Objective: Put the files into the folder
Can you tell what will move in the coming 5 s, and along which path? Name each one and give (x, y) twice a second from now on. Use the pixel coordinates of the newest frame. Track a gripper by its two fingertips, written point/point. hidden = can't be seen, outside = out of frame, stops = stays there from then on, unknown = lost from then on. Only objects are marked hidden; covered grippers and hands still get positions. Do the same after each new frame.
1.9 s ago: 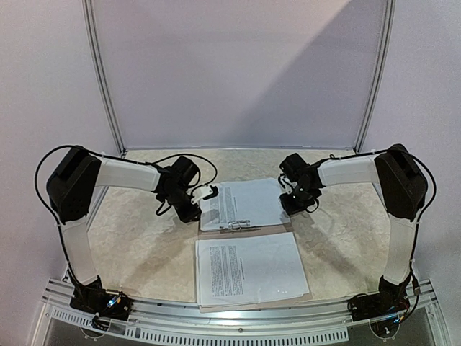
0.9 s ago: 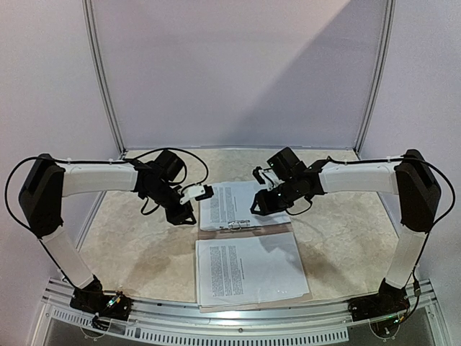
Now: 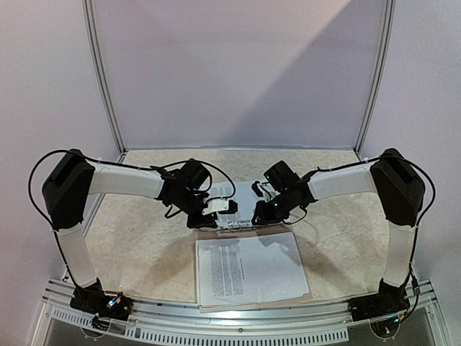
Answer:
open brown folder with metal clip: (248, 241) (248, 241) (248, 241) (252, 240) (256, 240) (257, 237) (258, 233) (258, 232) (259, 234) (259, 235) (260, 237)
stack of printed white sheets: (243, 205) (243, 205) (243, 205) (245, 204) (246, 203) (241, 202) (235, 202) (233, 202) (234, 204) (234, 206) (234, 208)
thick stack of printed white sheets: (251, 270) (251, 270) (251, 270) (256, 269) (263, 268) (272, 261) (280, 254) (282, 252) (283, 254) (284, 256) (285, 259)
robot's left gripper: (216, 219)/(216, 227) (219, 225)/(219, 231) (220, 227)/(220, 229) (224, 221)/(224, 222) (230, 219)/(230, 220) (233, 221)/(233, 222) (230, 210)/(230, 217) (188, 161)/(193, 167) (193, 180)/(197, 186) (198, 191)/(201, 197) (192, 188)/(195, 194)
robot's right gripper: (253, 222)/(258, 222) (255, 224)/(259, 224) (255, 224)/(259, 224) (255, 224)/(259, 224) (257, 223)/(262, 222) (258, 220)/(266, 220) (253, 226)/(261, 223) (278, 184)/(286, 183) (303, 208)/(312, 207) (300, 209)/(308, 208) (321, 199)/(331, 198)

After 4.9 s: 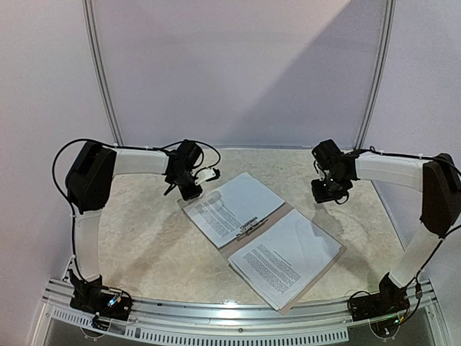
open brown folder with metal clip: (260, 237) (260, 237) (260, 239) (254, 236) (250, 230) stops
stack of printed white sheets: (234, 208) (234, 208) (233, 210) (222, 218) (213, 224) (208, 228) stops
thick stack of printed white sheets: (285, 259) (285, 259) (287, 259) (288, 247) (289, 233) (287, 227) stops
robot's left gripper: (194, 189)/(196, 195) (195, 185)/(198, 192) (195, 194)/(197, 201) (182, 212)/(184, 219) (182, 232)/(183, 239) (173, 235)/(174, 244) (169, 217)/(171, 226) (172, 202)/(176, 210) (175, 203)/(179, 211) (173, 189)/(177, 198) (177, 204)/(180, 214)
robot's right gripper: (317, 198)/(327, 197) (349, 255)/(358, 254) (341, 260)/(348, 261) (336, 238)/(342, 238) (319, 210)/(325, 209) (308, 202)/(315, 202) (296, 196)/(302, 195) (254, 241)/(255, 240) (247, 255)/(247, 255) stops

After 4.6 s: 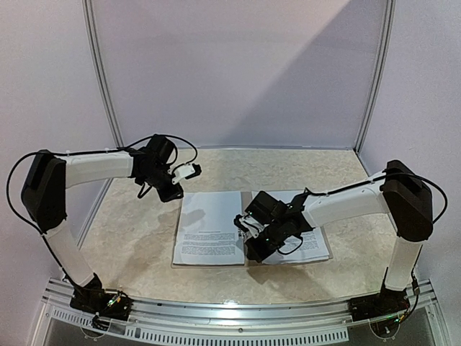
robot's left gripper: (177, 188)/(181, 197) (177, 204)/(180, 214) (177, 205)/(181, 214) (177, 206)/(180, 216) (177, 208)/(180, 217) (196, 199)/(198, 209) (215, 205)/(217, 215) (219, 206)/(221, 215) stops
robot's right gripper: (249, 257)/(250, 256) (246, 250)/(247, 250) (242, 238)/(242, 238) (240, 228)/(240, 228) (234, 214)/(236, 213) (237, 206)/(243, 201) (249, 210)/(253, 207) (247, 211)/(249, 209) (249, 208)/(251, 207) (248, 209)/(249, 209) (247, 211)/(247, 210)

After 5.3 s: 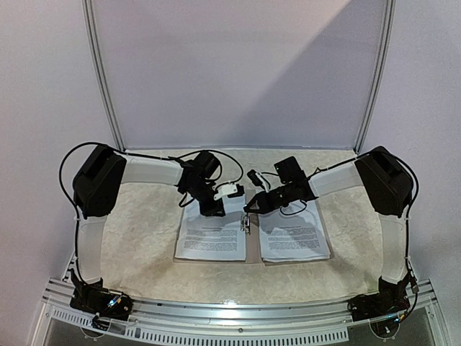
open brown folder with metal clip: (252, 226) (252, 226) (252, 226) (252, 226) (254, 228) (250, 240) (230, 244) (228, 244) stops
stack of printed white sheets: (212, 225) (212, 225) (212, 225) (212, 225) (213, 226) (214, 219) (207, 211) (206, 210) (206, 210) (204, 212) (200, 213)
thick stack of printed white sheets: (291, 226) (290, 225) (290, 225) (290, 225) (291, 228) (280, 254) (248, 267) stops
robot's left gripper: (222, 206)/(224, 215) (225, 202)/(227, 212) (208, 206)/(208, 221) (173, 247)/(171, 265) (175, 242)/(175, 262) (161, 214)/(167, 234) (157, 206)/(161, 227) (141, 205)/(143, 224) (139, 200)/(143, 218) (144, 193)/(149, 210) (146, 191)/(151, 207)
robot's right gripper: (246, 211)/(247, 210) (245, 213)/(248, 213) (251, 175)/(258, 175) (278, 173)/(283, 174) (288, 191)/(292, 191) (299, 217)/(303, 217) (295, 246)/(299, 246) (275, 188)/(280, 188) (253, 186)/(257, 187) (243, 184)/(244, 185) (234, 193)/(235, 194)

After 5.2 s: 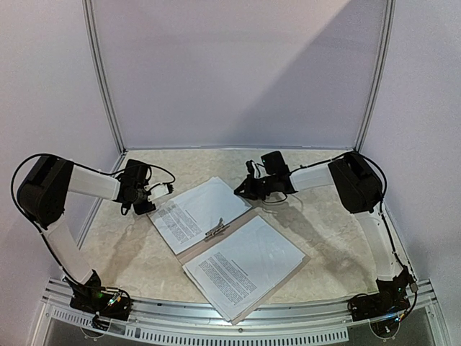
robot's left gripper: (146, 191)/(151, 207) (150, 192)/(155, 208) (145, 199)/(149, 216) (137, 199)/(141, 218) (136, 213)/(139, 233) (142, 204)/(146, 222) (147, 205)/(150, 223) (145, 205)/(148, 225) (136, 204)/(137, 226) (160, 174)/(167, 191) (183, 206)/(188, 223)
robot's right gripper: (235, 194)/(236, 194) (243, 200)/(244, 201) (251, 196)/(254, 197) (229, 199)/(236, 198) (229, 186)/(239, 186) (233, 198)/(236, 198) (240, 202)/(242, 202) (240, 205)/(245, 205) (234, 198)/(241, 197) (219, 214)/(222, 212) (222, 220)/(222, 220)

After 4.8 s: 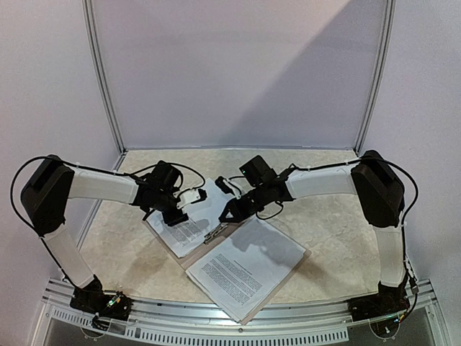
stack of printed white sheets: (195, 216) (196, 216) (198, 215) (199, 215) (199, 214) (201, 214) stops
robot's left gripper: (182, 203)/(187, 219) (188, 206)/(192, 223) (189, 205)/(193, 223) (189, 205)/(193, 223) (190, 205)/(194, 223) (191, 204)/(195, 222) (192, 203)/(196, 222) (194, 203)/(198, 221) (194, 203)/(198, 221) (195, 203)/(199, 221) (200, 200)/(201, 218)
robot's right gripper: (221, 220)/(222, 219) (225, 220)/(225, 220) (229, 222)/(229, 222) (229, 223)/(230, 223) (229, 224)/(230, 224) (231, 224)/(232, 224) (232, 226)/(233, 226) (234, 227)/(236, 226) (238, 234)/(239, 233) (236, 225)/(238, 224) (233, 215)/(236, 215)

